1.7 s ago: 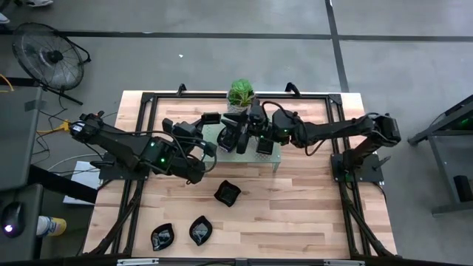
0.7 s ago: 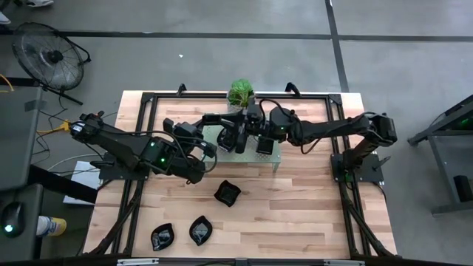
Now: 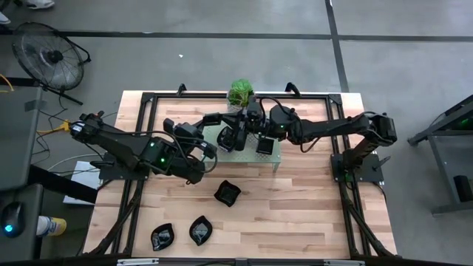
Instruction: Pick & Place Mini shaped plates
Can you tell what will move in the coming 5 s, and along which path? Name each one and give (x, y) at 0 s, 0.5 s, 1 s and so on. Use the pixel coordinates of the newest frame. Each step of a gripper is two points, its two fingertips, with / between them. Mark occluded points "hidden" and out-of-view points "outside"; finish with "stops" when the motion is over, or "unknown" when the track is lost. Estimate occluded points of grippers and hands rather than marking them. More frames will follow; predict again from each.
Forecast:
small black square dish: (212, 119) (213, 119) (214, 119) (231, 122) (252, 126) (273, 130) (271, 138) (266, 145) stops
robot's left gripper: (204, 119)/(205, 119) (204, 119)/(208, 122) (202, 117)/(209, 122) (198, 113)/(204, 119) (170, 113)/(176, 118) (168, 124)/(172, 129) (167, 129)/(170, 134) (167, 130)/(170, 135) (167, 130)/(170, 135) (168, 133)/(171, 138) (173, 139)/(175, 144)
robot's right gripper: (220, 116)/(220, 116) (219, 118)/(219, 118) (220, 116)/(220, 116) (233, 102)/(233, 102) (277, 96)/(277, 96) (287, 122)/(287, 122) (274, 142)/(274, 142) (272, 144)/(272, 144) (271, 143)/(273, 143) (278, 131)/(281, 131) (294, 118)/(296, 117)

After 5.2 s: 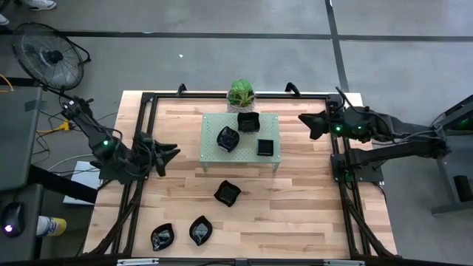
black wavy-edged dish: (228, 193) (228, 193) (228, 193) (228, 193) (228, 193) (228, 193) (228, 193) (230, 194) (233, 195) (239, 204) (249, 189)
robot's left gripper: (178, 145)/(180, 149) (199, 180)/(201, 184) (213, 190)/(217, 191) (214, 186)/(219, 187) (214, 190)/(219, 192) (215, 191)/(220, 193) (215, 192)/(219, 193) (219, 193)/(219, 193) (221, 196)/(221, 196) (225, 202)/(225, 202) (235, 188)/(235, 188)
robot's right gripper: (298, 116)/(300, 115) (303, 118)/(305, 116) (303, 125)/(304, 122) (303, 128)/(304, 124) stops

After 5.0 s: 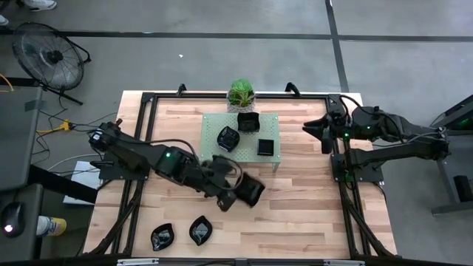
black wavy-edged dish: (249, 189) (245, 125) (245, 101) (248, 98) (248, 98) (248, 98) (250, 96) (252, 96) (253, 98) (256, 95) (260, 93)
robot's left gripper: (235, 188)/(235, 188) (232, 128)/(232, 128) (230, 105)/(230, 105) (233, 101)/(233, 101) (233, 101)/(233, 101) (233, 101)/(233, 101) (237, 101)/(237, 101) (241, 104)/(242, 105) (240, 101)/(247, 106) (233, 101)/(239, 106) (198, 93)/(205, 98)
robot's right gripper: (302, 128)/(304, 125) (292, 120)/(293, 116) (272, 110)/(273, 104) (262, 101)/(267, 92) (255, 101)/(258, 94) (257, 97)/(259, 93) (258, 94)/(259, 92) (259, 93)/(259, 93) (259, 93)/(259, 93) (261, 90)/(261, 90) (265, 89)/(265, 89)

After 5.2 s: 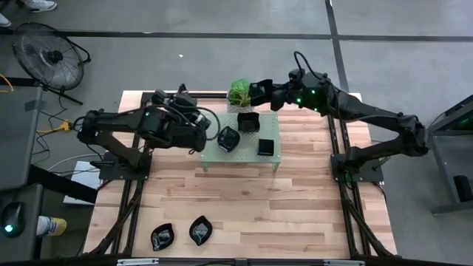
black wavy-edged dish: (261, 92) (260, 96) (258, 100) (254, 106) (248, 114) (250, 118) (249, 119) stops
robot's left gripper: (187, 91)/(195, 96) (174, 106)/(181, 110) (184, 127)/(188, 133) (177, 131)/(178, 137) (177, 131)/(177, 136) (178, 133)/(179, 138) stops
robot's right gripper: (267, 86)/(267, 86) (269, 91)/(269, 91) (267, 95)/(267, 95) (264, 99)/(264, 99) (254, 111)/(254, 111) (257, 114)/(257, 114) (257, 115)/(257, 115) (256, 116)/(256, 116) (254, 115)/(259, 116) (258, 119)/(263, 118) (256, 120)/(262, 119)

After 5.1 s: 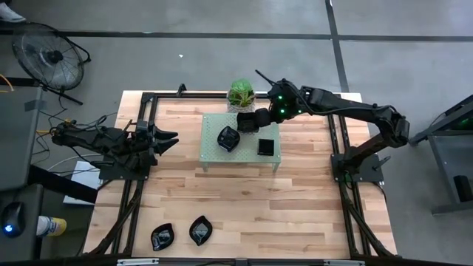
robot's left gripper: (178, 134)/(179, 139) (179, 137)/(179, 142) (187, 144)/(187, 149) (196, 170)/(197, 175) (196, 192)/(197, 196) (193, 208)/(197, 212) (189, 217)/(194, 220) (191, 219)/(197, 221) (188, 220)/(194, 223) (191, 223)/(196, 226) (192, 225)/(194, 226)
robot's right gripper: (256, 121)/(263, 119) (276, 108)/(283, 105) (292, 122)/(297, 117) (294, 148)/(298, 141) (290, 168)/(291, 159) (291, 174)/(291, 165) stops

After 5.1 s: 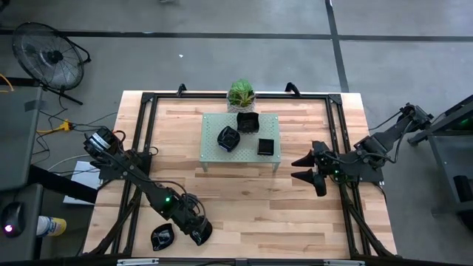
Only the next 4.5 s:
black leaf-shaped dish: (200, 231) (203, 228) (206, 225) (211, 210) (218, 176) (225, 141) (227, 137) stops
robot's left gripper: (192, 225)/(194, 226) (193, 226)/(193, 226) (195, 226)/(195, 226) (198, 211)/(198, 211) (212, 158)/(212, 158) (216, 133)/(216, 133) (217, 134)/(217, 134) (217, 132)/(217, 132) (217, 134)/(217, 134) (215, 135)/(219, 135)

